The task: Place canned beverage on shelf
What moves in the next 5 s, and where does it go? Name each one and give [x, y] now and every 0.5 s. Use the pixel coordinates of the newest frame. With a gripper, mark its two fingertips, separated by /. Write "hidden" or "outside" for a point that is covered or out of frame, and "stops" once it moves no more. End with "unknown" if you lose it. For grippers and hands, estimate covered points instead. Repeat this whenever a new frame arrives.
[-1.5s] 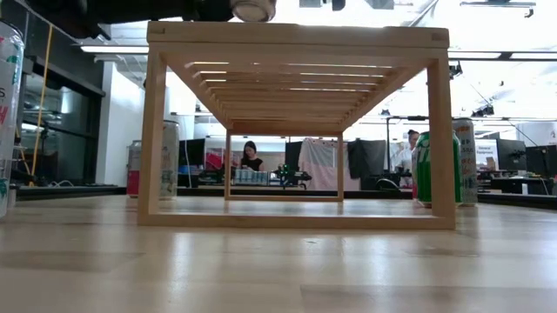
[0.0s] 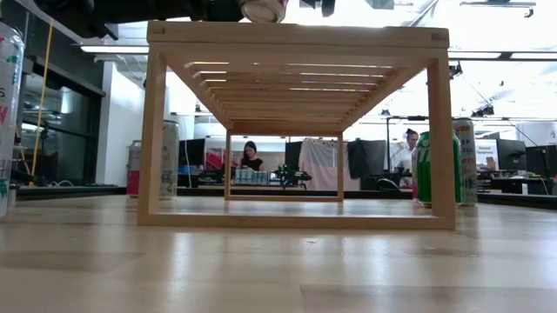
white and pink can: [264, 5] [288, 17] [313, 29] [327, 36] hidden hidden hidden hidden hidden hidden hidden
robot's left gripper: [265, 1]/outside [258, 12]/outside outside outside outside outside outside outside outside outside outside
robot's right gripper: outside outside [307, 46]/[325, 56] [305, 65]/[322, 75] [303, 72]/[320, 82] [298, 68]/[319, 82] [293, 64]/[314, 75] [295, 47]/[315, 58] [343, 4]/[355, 25] outside/[371, 6] outside

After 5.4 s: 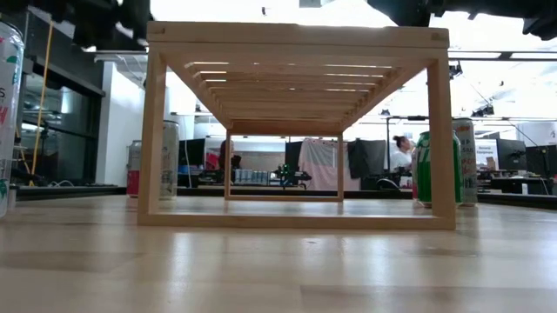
slim pale silver can: [164, 160] [164, 160] [164, 160] [164, 160] [166, 144] [169, 124] [171, 104] [195, 59] [213, 23] hidden hidden
robot's left gripper: [147, 47]/[172, 41] [139, 102]/[167, 99] [157, 112]/[184, 111] [156, 127]/[184, 128] [159, 133]/[184, 134] [164, 120]/[181, 120] [168, 74]/[183, 69] outside [227, 7]/outside [237, 31]/[244, 22] [239, 44]/[248, 36]

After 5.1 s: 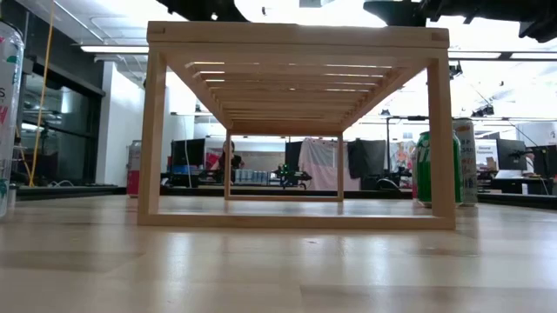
robot's left gripper: [243, 46]/[253, 38] [243, 43]/[253, 35] [242, 38]/[253, 28] [241, 33]/[252, 22] [227, 8]/outside outside [203, 2]/outside [197, 9]/outside [197, 13]/outside stops
robot's right gripper: outside/[365, 2] outside/[365, 3] outside/[365, 3] outside/[365, 3] outside/[365, 3] outside/[364, 5] outside/[365, 14] [384, 54]/[413, 66] [418, 99]/[453, 108] [430, 117]/[468, 119] [429, 136]/[468, 133]

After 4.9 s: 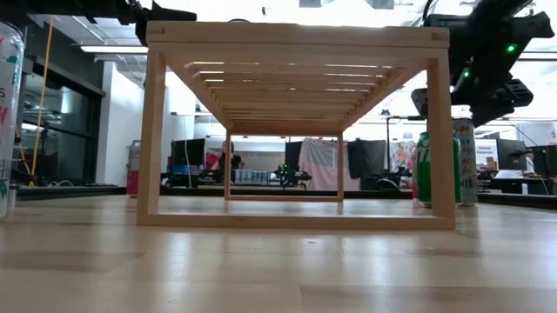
slim silver can with red lettering: [460, 162] [461, 162] [452, 141] [413, 78] [354, 29] [314, 28] [308, 33] stops
robot's right gripper: [428, 133]/[466, 131] [432, 142]/[471, 138] [437, 138]/[461, 135] [394, 53]/[413, 54] outside/[347, 3] outside/[302, 8] [288, 4]/[302, 17] outside/[303, 18] outside outside/[361, 14] [347, 19]/[345, 40]

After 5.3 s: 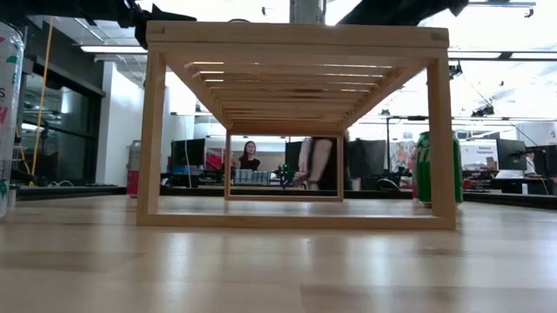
slim silver can with red lettering: [307, 37] [300, 37] [299, 37] [298, 37] [298, 37] [296, 37] [292, 37] [295, 38] [292, 42] [283, 44] [275, 46]
robot's right gripper: [335, 26]/[330, 49] [321, 18]/[309, 44] outside/[306, 27] outside/[302, 22] [302, 10]/[291, 37] [299, 4]/[290, 29] [287, 0]/[295, 20] [283, 16]/[297, 33] [283, 23]/[297, 39] [264, 26]/[280, 37] [263, 35]/[280, 47]

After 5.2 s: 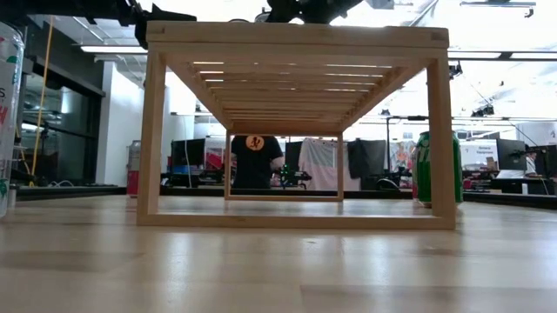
robot's right gripper: [262, 36]/[279, 48] [262, 43]/[281, 55] [262, 43]/[281, 55] [261, 43]/[281, 54] [260, 42]/[281, 54] [259, 39]/[284, 54] [278, 29]/[301, 43] [285, 28]/[305, 40] [297, 40]/[315, 45] [304, 68]/[305, 68] [298, 69]/[298, 69]

